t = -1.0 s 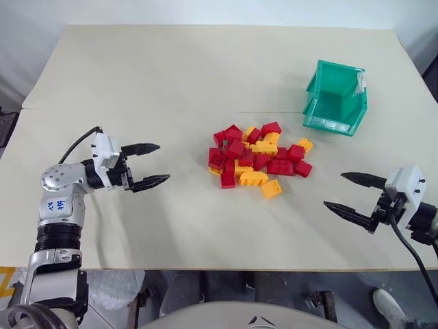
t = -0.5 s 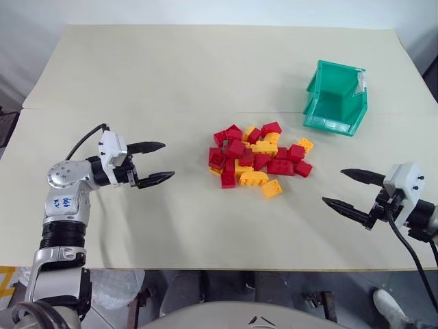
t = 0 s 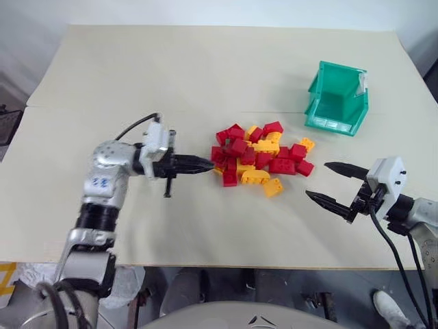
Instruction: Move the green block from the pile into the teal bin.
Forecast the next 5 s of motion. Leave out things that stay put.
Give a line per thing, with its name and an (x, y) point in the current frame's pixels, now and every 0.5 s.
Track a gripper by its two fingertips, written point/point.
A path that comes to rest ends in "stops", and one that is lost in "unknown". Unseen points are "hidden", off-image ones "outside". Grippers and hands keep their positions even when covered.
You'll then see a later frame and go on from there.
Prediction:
green block: hidden hidden (222, 134) (226, 133) (226, 133) (228, 133) (230, 127) (209, 123) (272, 147) (298, 173) (301, 177)
small red block: (237, 147) (232, 137) (224, 120) (227, 120) (227, 120) (229, 120) (235, 116) (194, 110) (181, 103) stops
small red block: (219, 159) hidden (198, 141) (202, 136) (202, 136) hidden hidden (195, 141) hidden (198, 141) (198, 141)
small red block: (217, 152) hidden (210, 129) (213, 130) (213, 130) hidden hidden hidden (204, 131) stops
small red block: (222, 137) (223, 130) (218, 118) (221, 117) (221, 117) hidden hidden (222, 111) (226, 111) stops
small red block: (235, 130) (233, 131) (232, 121) (235, 121) (235, 121) (237, 121) (238, 119) (237, 117) hidden (242, 117) (242, 117)
small red block: (237, 135) (239, 127) (245, 99) (251, 108) (251, 108) (253, 108) (253, 108) (251, 108) (256, 108) stops
small red block: hidden (244, 139) (248, 117) (250, 118) (250, 118) (253, 118) (252, 118) (250, 118) hidden (255, 118) (256, 118)
small red block: (248, 156) (266, 151) (283, 146) (285, 147) (285, 147) (287, 147) (287, 147) (285, 147) (289, 147) hidden hidden
left gripper: (215, 164)/(215, 166) (246, 149)/(246, 151) (218, 130)/(218, 132) (162, 138)/(173, 156) (185, 121)/(203, 145) (223, 122)/(240, 145) (224, 121)/(235, 129) (207, 120)/(217, 127) (272, 138)/(280, 157) (305, 165)/(305, 193) (272, 158)/(271, 192)
right gripper: (324, 164)/(305, 191) (318, 171)/(297, 197) (318, 162)/(297, 188) (318, 162)/(298, 188) (319, 157)/(299, 183) (321, 162)/(299, 186) (323, 163)/(300, 186) (326, 156)/(301, 179) (341, 162)/(316, 186) (376, 170)/(346, 193) (372, 169)/(343, 194)

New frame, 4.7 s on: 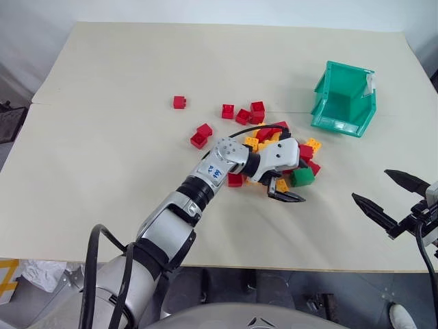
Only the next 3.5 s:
green block: (302, 177) (301, 176) (299, 176) (293, 176) (303, 154) (325, 114) (328, 101) (332, 99)
small red block: (179, 102) (178, 103) (176, 103) (171, 104) stops
small red block: (228, 111) (226, 111) (224, 111) (219, 111) (219, 111) (221, 111) hidden (219, 110)
small red block: (243, 117) (241, 117) (239, 116) (234, 116) stops
small red block: (257, 108) (256, 108) (253, 108) (248, 107) stops
small red block: (257, 118) (255, 118) (252, 118) (247, 117) stops
left gripper: (308, 167)/(306, 200) (248, 152)/(248, 187) (198, 144)/(201, 179) (192, 152)/(197, 187) (202, 141)/(210, 175) (229, 112)/(241, 144) (237, 94)/(255, 121) (181, 119)/(197, 144)
right gripper: (383, 171)/(351, 193) (364, 168)/(338, 194) (338, 164)/(320, 193) (301, 162)/(295, 185) (309, 145)/(301, 161) (333, 105)/(322, 120) (333, 99)/(326, 115) (337, 128)/(320, 157)

